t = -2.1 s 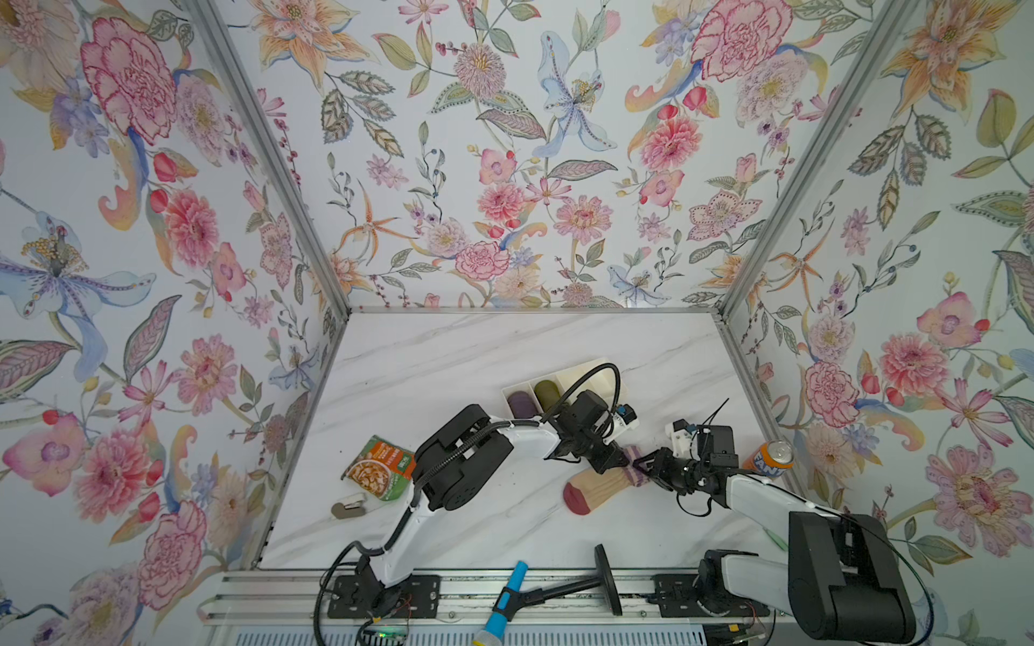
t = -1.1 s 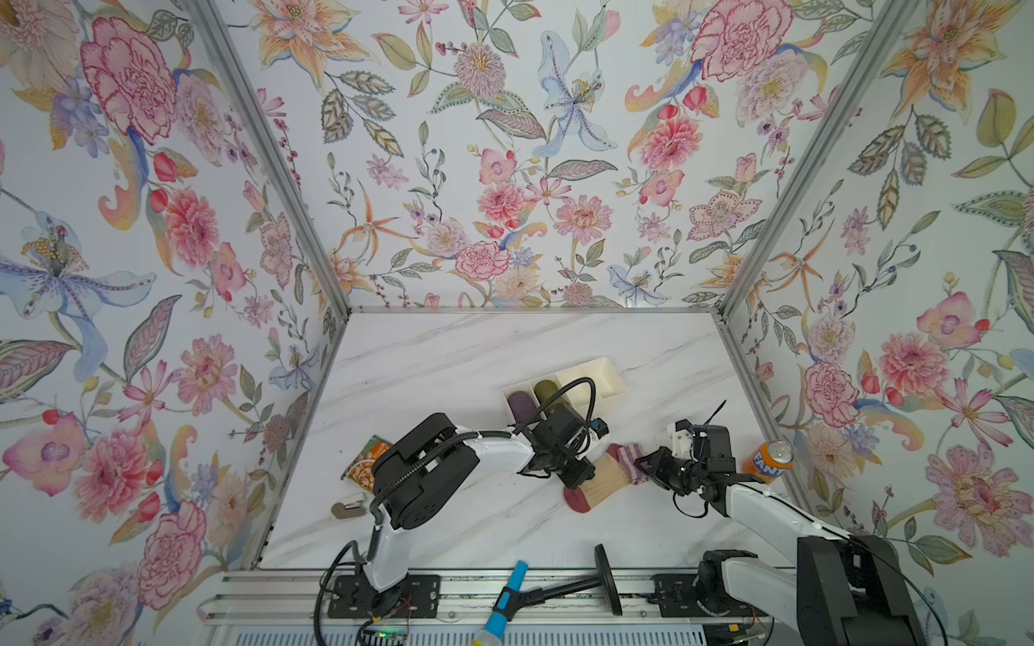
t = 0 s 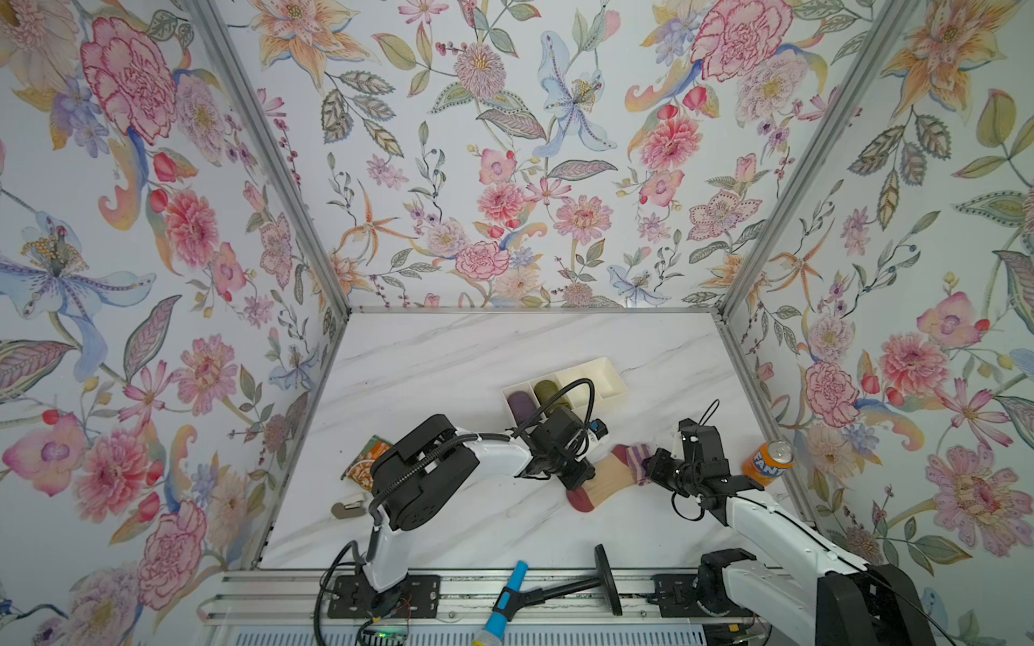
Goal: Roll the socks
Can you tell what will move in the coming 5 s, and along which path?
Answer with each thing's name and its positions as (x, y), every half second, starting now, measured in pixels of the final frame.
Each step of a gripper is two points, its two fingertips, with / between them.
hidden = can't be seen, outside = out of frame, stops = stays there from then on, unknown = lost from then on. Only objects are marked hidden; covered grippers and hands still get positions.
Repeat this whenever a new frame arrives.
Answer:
beige and maroon striped socks: (611, 478) (616, 480) (616, 480) (607, 484) (599, 488) (590, 497) (583, 505) (578, 510) (582, 503) (589, 493) (595, 490)
left gripper: (585, 483)/(595, 473) (585, 489)/(595, 481) (574, 473)/(582, 465) (568, 468)/(577, 460) (563, 463)/(571, 455) (564, 458)/(573, 450) (566, 454)/(575, 446) (567, 452)/(577, 444) (567, 451)/(576, 443) (566, 448)/(574, 440) (562, 445)/(569, 437)
right gripper: (641, 462)/(645, 470) (638, 462)/(640, 475) (622, 464)/(625, 480) (601, 472)/(606, 487) (581, 480)/(587, 494) (572, 488)/(579, 502) stops

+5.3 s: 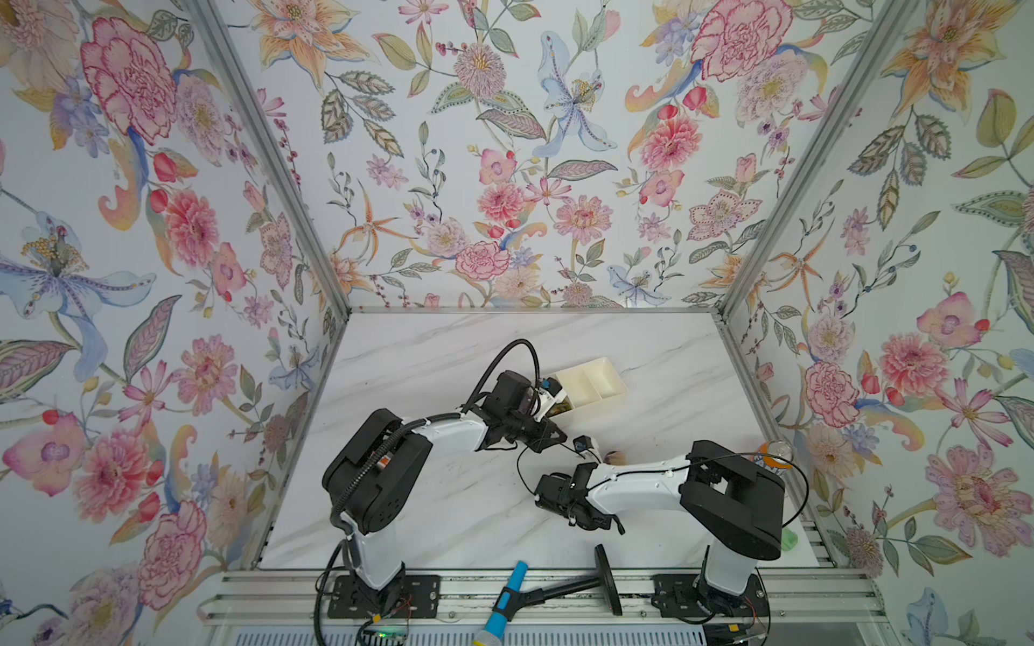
left gripper: (561, 444)/(567, 436) (561, 444)/(567, 437) (560, 444)/(566, 438) (559, 444)/(565, 438) (570, 459)/(576, 453) (582, 479)/(591, 470) (591, 494)/(603, 481) (593, 496)/(607, 479) stops
right gripper: (570, 497)/(580, 510) (572, 495)/(582, 509) (576, 488)/(586, 504) (586, 482)/(594, 499) (606, 468)/(611, 484) (618, 466)/(621, 481) (625, 465)/(627, 480) (624, 465)/(626, 480) (620, 464)/(623, 479) stops

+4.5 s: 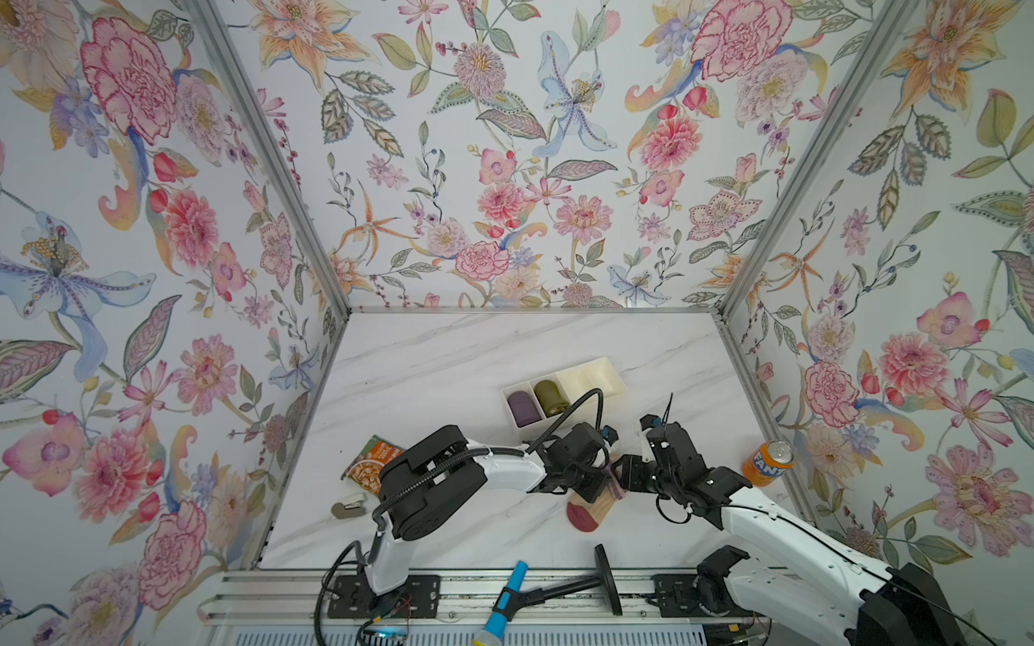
beige and maroon striped socks: (598, 491) (598, 491) (596, 490) (591, 482) (588, 476) (588, 475) (590, 469) (594, 464) stops
left gripper: (598, 496)/(612, 478) (598, 496)/(611, 479) (592, 496)/(605, 480) (581, 489)/(594, 474) (577, 484)/(590, 470) (575, 478)/(588, 465) (596, 466)/(606, 455) (598, 465)/(608, 454) (593, 469)/(602, 458) stops
right gripper: (611, 465)/(617, 481) (613, 467)/(617, 484) (615, 466)/(618, 483) (615, 462)/(618, 478) (616, 459)/(619, 475) (614, 459)/(617, 473) (618, 458)/(621, 472) (624, 457)/(626, 471) (630, 454)/(631, 466) stops

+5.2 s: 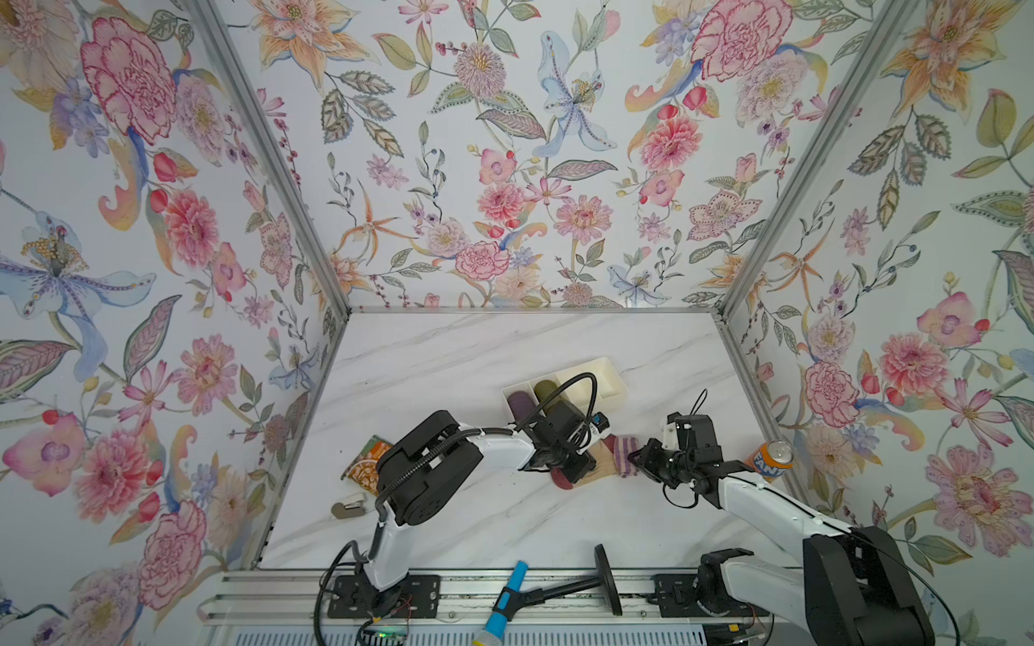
left gripper: (586, 475)/(596, 464) (585, 476)/(595, 465) (583, 478)/(593, 468) (620, 447)/(630, 438) (616, 452)/(624, 443) (615, 450)/(623, 442) (614, 449)/(622, 441) (611, 451)/(619, 443) (609, 452)/(617, 444) (606, 452)/(615, 444) (597, 455)/(605, 445)
right gripper: (627, 455)/(632, 464) (628, 457)/(632, 465) (627, 457)/(630, 465) (625, 455)/(630, 464) (623, 452)/(626, 460) (623, 449)/(626, 458) (624, 446)/(628, 455) (634, 446)/(638, 455) (630, 446)/(635, 455) (624, 444)/(630, 454) (610, 440)/(617, 450)

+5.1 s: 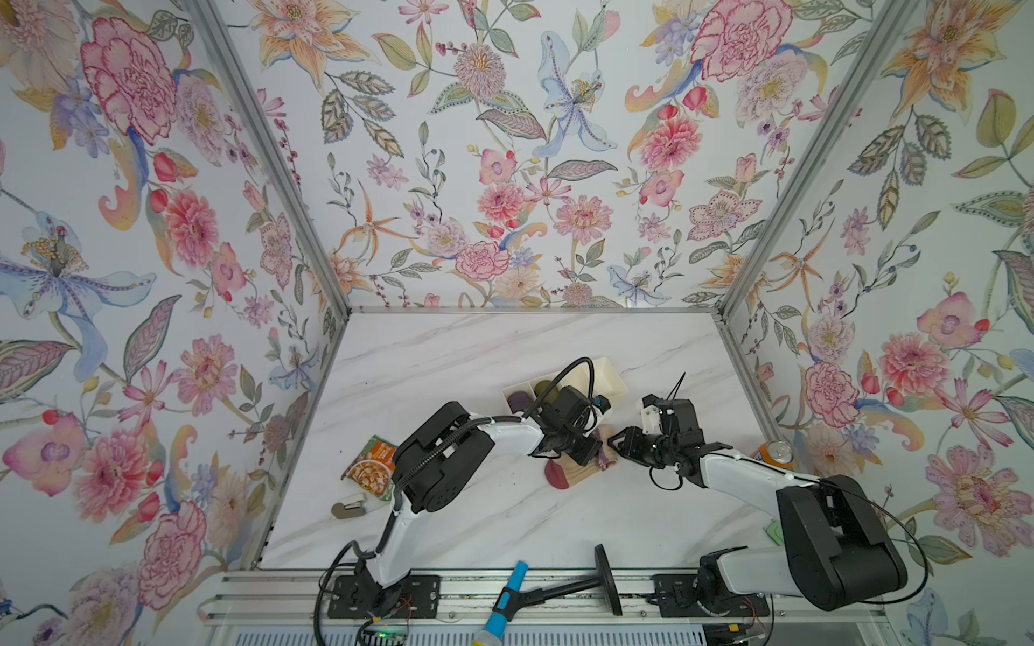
left gripper: (595, 455)/(603, 446) (586, 457)/(595, 447) (582, 453)/(592, 442) (578, 452)/(588, 440) (574, 451)/(583, 440) (572, 444)/(582, 434) (593, 461)/(603, 451) (593, 457)/(603, 447) stops

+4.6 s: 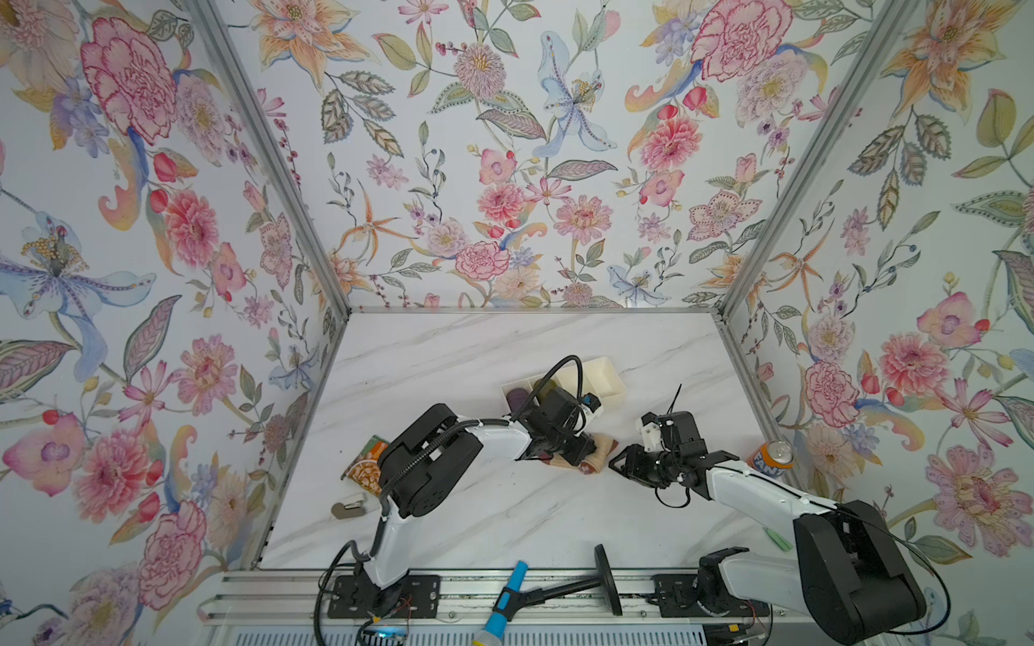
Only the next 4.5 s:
left gripper: (588, 455)/(596, 447) (585, 456)/(594, 448) (583, 457)/(593, 449) (581, 457)/(591, 447) (578, 455)/(588, 446) (576, 462)/(587, 452) (572, 468)/(584, 457) (569, 473)/(580, 462) stops

